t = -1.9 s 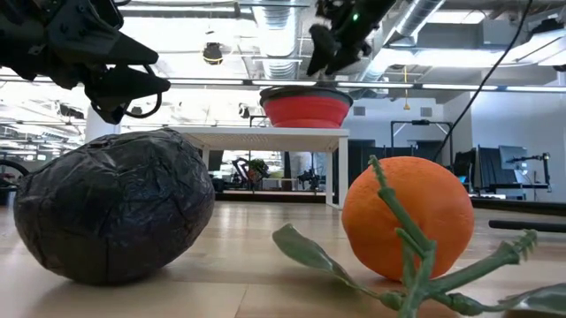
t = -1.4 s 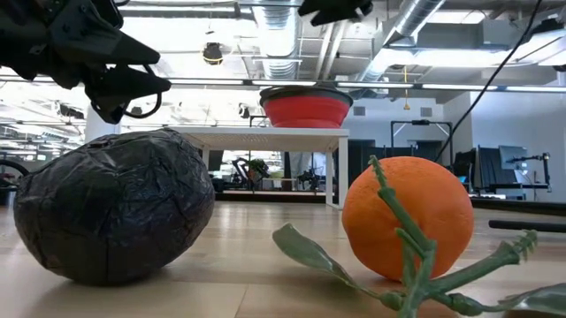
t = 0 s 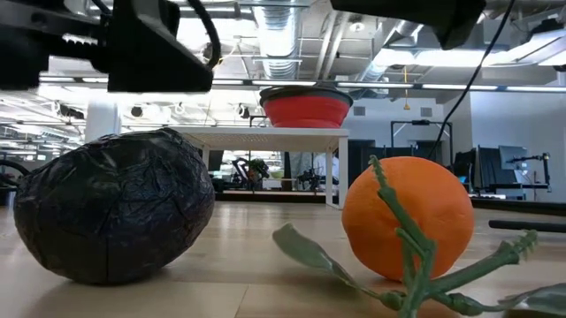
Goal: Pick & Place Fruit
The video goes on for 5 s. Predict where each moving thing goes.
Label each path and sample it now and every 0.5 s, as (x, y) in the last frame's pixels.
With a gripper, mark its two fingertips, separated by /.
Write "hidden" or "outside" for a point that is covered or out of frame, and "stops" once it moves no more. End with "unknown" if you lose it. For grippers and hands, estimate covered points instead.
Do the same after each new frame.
dark avocado: (114, 207) (114, 207) (136, 205) (183, 166) (237, 103) (282, 58) (288, 79) (291, 84) stops
orange with stem and leaves: (409, 226) (409, 226) (409, 226) (409, 226) (409, 226) (409, 226) (409, 226) (409, 226) (404, 225) (382, 221) (359, 216)
robot's left gripper: (206, 81)/(44, 69) (206, 110)/(69, 136) (219, 148)/(97, 170) (220, 145)/(127, 162) (290, 4)/outside (283, 57)/(294, 49) (288, 79)/(301, 74) (289, 66)/(303, 56) (271, 12)/outside (227, 74)/(208, 39) (232, 77)/(211, 39)
robot's right gripper: outside/(332, 3) outside/(331, 6) outside/(331, 6) outside/(329, 11) (289, 60)/(312, 85) (282, 97)/(306, 104) (281, 101)/(305, 107) (280, 101)/(305, 108) (335, 74)/(299, 129) (483, 92)/(335, 132) (452, 235)/(360, 224)

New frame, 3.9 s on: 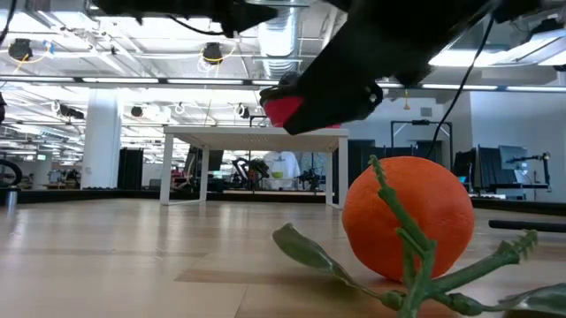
orange with stem and leaves: (409, 226) (386, 222) (364, 217) (327, 207) (259, 129) (242, 43) (242, 39) (249, 49) (270, 50) (278, 69) (275, 94)
robot's left gripper: (279, 12)/outside (233, 67)/(215, 35) (231, 75)/(210, 36) (232, 77)/(211, 39) outside outside outside outside (297, 17)/(297, 17) (276, 42)/(276, 42) (283, 75)/(283, 74)
robot's right gripper: (296, 101)/(289, 130) (501, 27)/(342, 95) (450, 221)/(342, 212) (349, 223)/(325, 224) (254, 116)/(254, 139) (246, 41)/(243, 66) (248, 30)/(243, 57) (246, 47)/(242, 77) (255, 153)/(259, 181) (245, 134)/(251, 159) (245, 136)/(252, 160)

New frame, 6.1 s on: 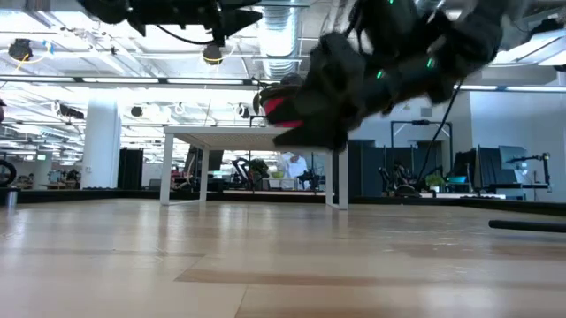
black knife: (536, 227) (536, 227) (536, 227) (536, 227) (517, 224) (320, 97) hidden hidden hidden hidden (215, 23)
robot's left gripper: (263, 14)/outside (232, 31)/(222, 14) (216, 55)/(207, 42) (218, 46)/(209, 34) (218, 43)/(210, 31) (213, 35)/(203, 19) (218, 4)/outside outside outside outside (227, 32)/(231, 28)
robot's right gripper: (264, 122)/(270, 144) (318, 38)/(310, 65) outside/(512, 151) outside outside (313, 101)/(314, 108) outside outside outside outside outside

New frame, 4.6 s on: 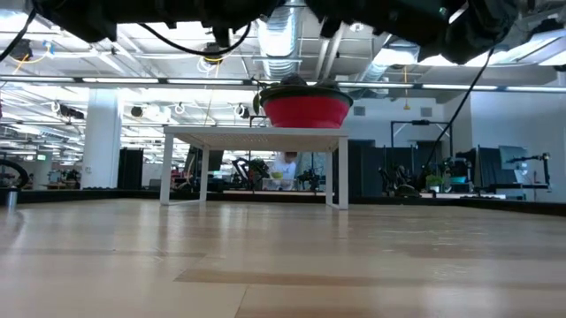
black knife: hidden (215, 23) (192, 103) (215, 125) stops
robot's left gripper: outside (207, 39)/(211, 35) (171, 105)/(177, 101) (208, 125)/(215, 122) (217, 128)/(226, 124) (206, 100)/(219, 91) (193, 81)/(199, 69) (190, 89)/(195, 77) (192, 85)/(197, 73) (193, 78)/(196, 67) (189, 60)/(190, 50)
robot's right gripper: outside outside outside/(277, 0) outside outside (305, 40)/(303, 53) (410, 44)/(403, 52) (471, 27)/(461, 36) (458, 60)/(449, 68) (442, 83)/(437, 89) (441, 86)/(437, 91)

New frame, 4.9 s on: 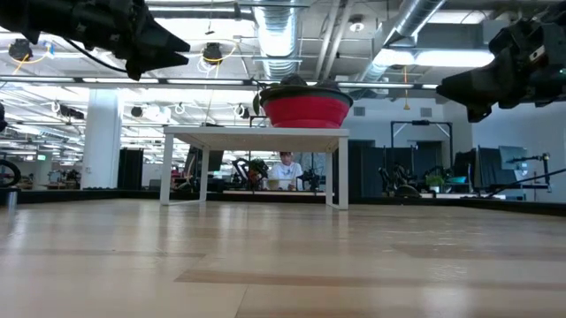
robot's left gripper: (189, 61)/(190, 50) (189, 60)/(190, 51) (181, 54)/(180, 48) (156, 56)/(156, 56) (159, 94)/(159, 94) (147, 81)/(147, 81) (144, 73)/(144, 73) (145, 74)/(145, 74) (145, 65)/(145, 64) stops
robot's right gripper: (441, 85)/(436, 91) (446, 83)/(445, 83) stops

